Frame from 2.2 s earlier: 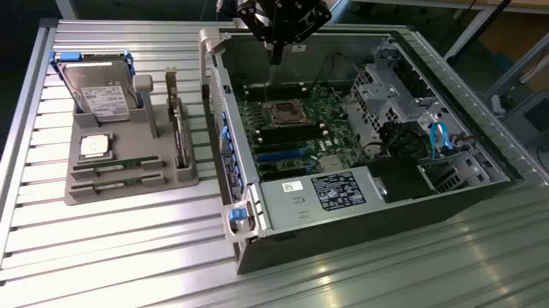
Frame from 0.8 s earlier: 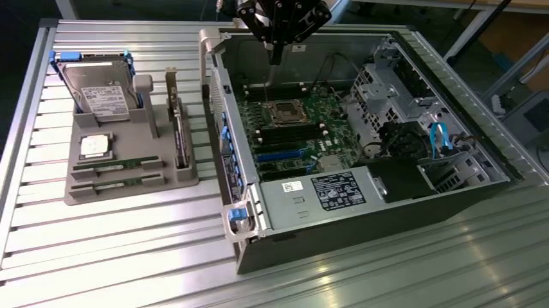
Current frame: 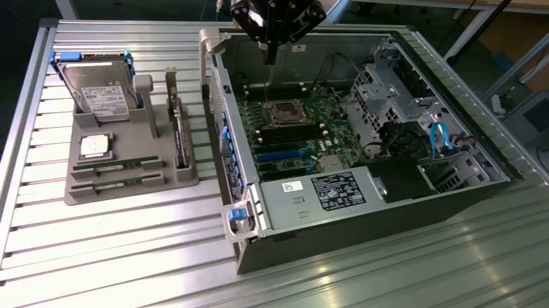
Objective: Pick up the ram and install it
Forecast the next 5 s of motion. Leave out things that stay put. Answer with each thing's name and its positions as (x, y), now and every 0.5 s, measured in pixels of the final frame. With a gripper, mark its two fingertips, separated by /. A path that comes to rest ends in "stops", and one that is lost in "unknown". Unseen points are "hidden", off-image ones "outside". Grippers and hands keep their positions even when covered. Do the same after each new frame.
black two-finger gripper: (267, 64)/(272, 64) (262, 64)/(268, 64) (258, 64)/(263, 64) (254, 64)/(259, 64) (250, 65)/(256, 65) (246, 65)/(251, 65) (238, 65)/(244, 65) (233, 65)/(238, 65) (228, 65)/(233, 65) (221, 66)/(226, 66) (215, 66)/(220, 66)

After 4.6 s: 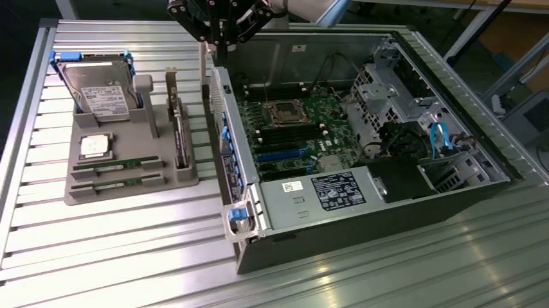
black two-finger gripper: (220, 66)/(225, 66) (213, 66)/(219, 66) (207, 66)/(213, 66) (200, 66)/(206, 66) (192, 66)/(198, 66) (185, 67)/(191, 67) (176, 67)/(182, 67) (166, 67)/(172, 67) (156, 68)/(162, 68) (146, 68)/(152, 68) (137, 69)/(143, 69)

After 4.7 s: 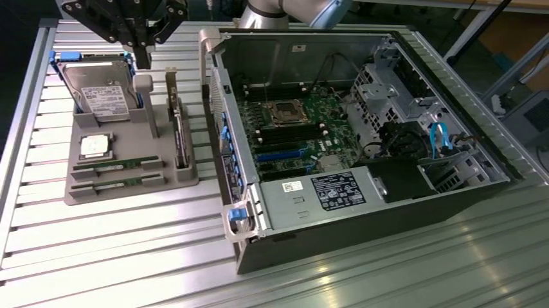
black two-finger gripper: (142, 68)/(148, 68) (133, 69)/(139, 69) (125, 69)/(131, 69) (116, 69)/(122, 69) (106, 69)/(112, 69) (95, 70)/(101, 70) (87, 70)/(93, 70) (84, 70)/(91, 70) stops

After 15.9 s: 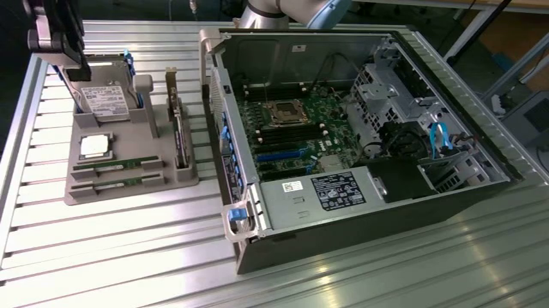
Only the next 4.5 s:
black two-finger gripper: (81, 80)/(81, 77) (82, 83)/(83, 79) (82, 85)/(83, 81) (83, 86)/(84, 82) (83, 89)/(84, 85) (84, 92)/(85, 88) (85, 96)/(86, 92) (86, 100)/(87, 97) (88, 104)/(88, 100) (88, 105)/(89, 102)

